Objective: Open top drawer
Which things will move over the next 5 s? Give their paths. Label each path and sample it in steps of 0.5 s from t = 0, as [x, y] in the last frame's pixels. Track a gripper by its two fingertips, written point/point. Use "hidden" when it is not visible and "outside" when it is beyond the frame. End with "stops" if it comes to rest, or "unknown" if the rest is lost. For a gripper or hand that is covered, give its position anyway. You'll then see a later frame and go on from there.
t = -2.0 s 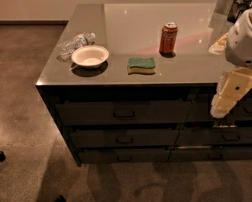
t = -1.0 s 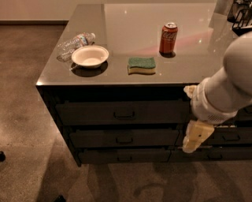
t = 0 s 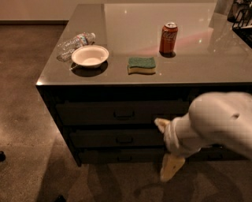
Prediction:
dark grey drawer with metal handle: [123, 112] [123, 112] [123, 112] [123, 112] [123, 112] [123, 112] [123, 112] [123, 117] [124, 125] [124, 129] [124, 133]
robot gripper with yellow fingers: [156, 121]/[164, 180] [154, 115]/[162, 171] [153, 109]/[160, 162] [152, 103]/[157, 152] [151, 96]/[155, 138] [150, 97]/[152, 130] [149, 98]/[149, 123] [150, 105]/[152, 129] [153, 116]/[156, 143] [157, 117]/[166, 165] [160, 121]/[171, 173]

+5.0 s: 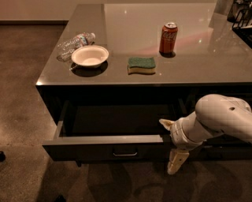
dark grey drawer with metal handle: [124, 133] [124, 133] [124, 133] [125, 136] [125, 140] stops
robot gripper with yellow fingers: [160, 121]/[171, 173] [157, 126]/[167, 172] [153, 131]/[163, 171] [155, 137]/[163, 171] [157, 137]/[169, 179] [160, 131]/[173, 180] [162, 127]/[172, 167] [157, 130]/[161, 148] [152, 133]/[153, 136] [149, 139]/[151, 142] [147, 142]/[148, 146]

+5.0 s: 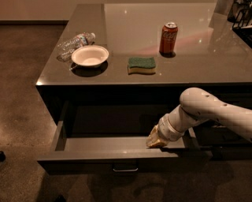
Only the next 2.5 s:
dark grey drawer with metal handle: [125, 140] [125, 141] [125, 143] [125, 145] stops
robot gripper with yellow fingers: [147, 142]/[148, 146] [147, 147]/[148, 149] [149, 149]/[150, 152] [151, 151]/[153, 154] [154, 145]/[156, 148] [156, 138]/[158, 142]

